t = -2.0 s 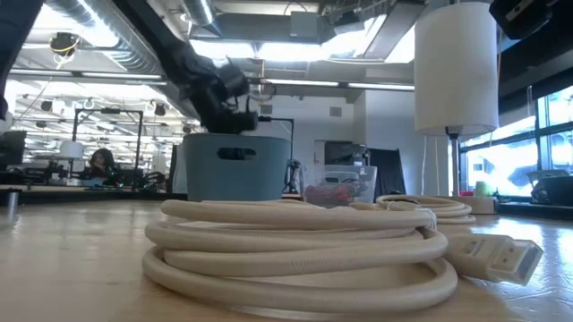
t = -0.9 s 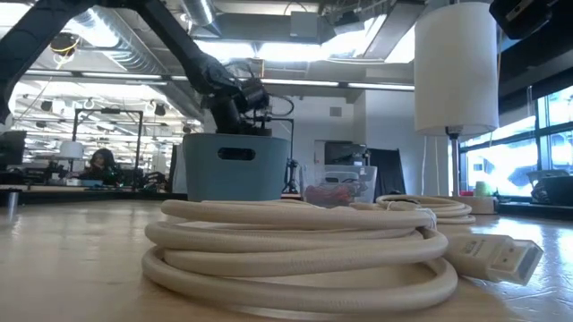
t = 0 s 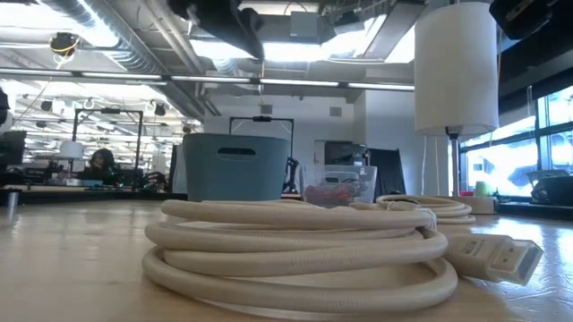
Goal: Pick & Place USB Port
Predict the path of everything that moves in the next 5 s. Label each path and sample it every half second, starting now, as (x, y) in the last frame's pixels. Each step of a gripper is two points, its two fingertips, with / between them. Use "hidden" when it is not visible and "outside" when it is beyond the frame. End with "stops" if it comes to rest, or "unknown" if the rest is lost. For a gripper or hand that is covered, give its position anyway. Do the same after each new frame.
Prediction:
coiled white cable: (269, 216) (269, 216) (269, 216) (269, 216) (263, 214) (277, 150) (277, 101) (260, 102) (247, 129) (238, 161) hidden
robot's left gripper: (262, 57)/(254, 53) (252, 118)/(242, 113) (273, 182)/(262, 184) (281, 188)/(272, 190) (280, 212)/(271, 216) (297, 161)/(295, 162) (293, 70)/(292, 71) (257, 97)/(257, 98) (250, 130)/(250, 130) (239, 159)/(239, 159) (236, 190)/(236, 190)

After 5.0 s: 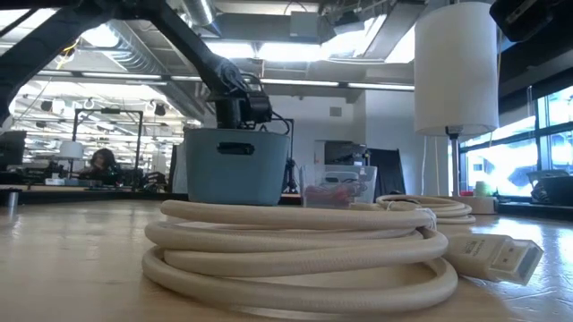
coiled white cable: (322, 256) (322, 256) (322, 256) (322, 256) (322, 256) (322, 256) (322, 256) (322, 256) (304, 251) (281, 84) (256, 72)
blue plastic basket: (236, 167) (225, 172) stops
robot's left gripper: (236, 190)/(236, 190) (236, 169)/(234, 174) (280, 105)/(278, 100) (309, 100)/(297, 93) (348, 147)/(339, 154) (334, 179)/(325, 183) (309, 123)/(297, 102) (292, 204)/(287, 189) (266, 235)/(259, 224) (284, 87)/(284, 86) (255, 38)/(255, 39)

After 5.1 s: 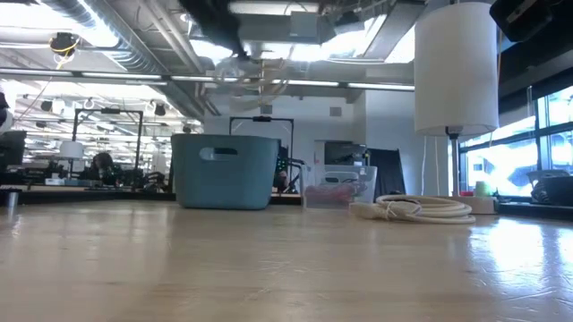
coiled white cable: (251, 79) (235, 136) hidden hidden hidden hidden hidden hidden hidden hidden hidden
robot's left gripper: (248, 56)/(248, 56) (231, 125)/(231, 125) (232, 172)/(232, 172) (238, 181)/(238, 181) (239, 149)/(240, 153) (266, 93)/(267, 89) outside outside outside outside (214, 16)/(214, 13)
robot's right gripper: outside outside outside outside outside outside outside outside (437, 42)/(435, 44) (441, 151)/(442, 151) (445, 196)/(447, 195)

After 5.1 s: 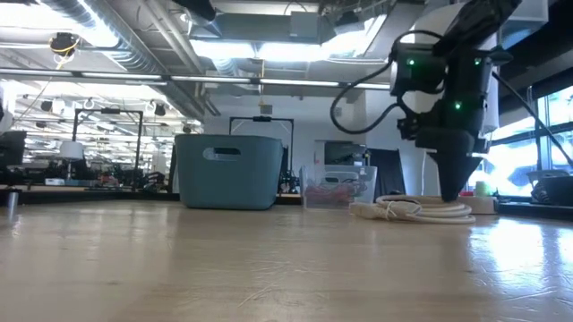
coiled white cable: (416, 209) (416, 209) (420, 210) (447, 208) (483, 200) hidden hidden hidden hidden hidden (337, 2)
robot's left gripper: (213, 19)/(213, 16) (213, 24)/(213, 21) (212, 25)/(212, 22) (209, 28)/(208, 26) (189, 43)/(188, 41) (238, 33)/(240, 33) outside outside outside outside outside
robot's right gripper: (445, 201)/(449, 199) (439, 202)/(450, 199) (442, 220)/(454, 219) (453, 217)/(455, 216) (477, 152)/(479, 152) outside outside outside outside outside outside

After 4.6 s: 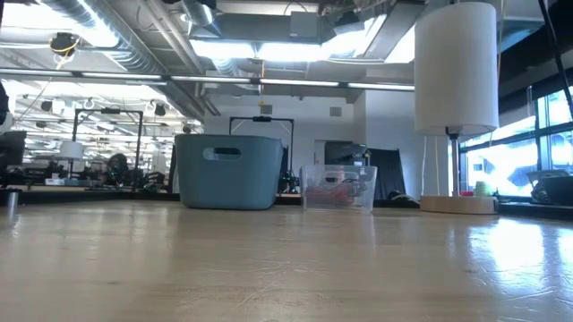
coiled white cable: hidden (337, 2) (261, 78) (251, 114) (244, 143) hidden hidden hidden hidden hidden hidden
robot's left gripper: outside outside (279, 74)/(280, 73) (240, 125)/(240, 126) (243, 154)/(243, 154) (241, 180)/(240, 180) (244, 180)/(244, 181) (243, 162)/(241, 165) (269, 59)/(265, 43) outside outside
robot's right gripper: outside outside outside outside outside/(416, 0) (412, 6)/(418, 16) (412, 6)/(418, 17) (412, 6)/(418, 17) (458, 18)/(454, 41) outside outside

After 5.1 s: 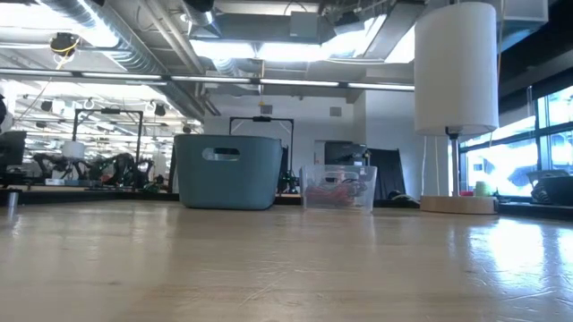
coiled white cable: hidden hidden hidden hidden hidden hidden hidden hidden (349, 20) (304, 12) (286, 6)
robot's right gripper: outside outside outside outside outside outside outside (483, 101)/(483, 101) (342, 28)/(342, 28) outside outside

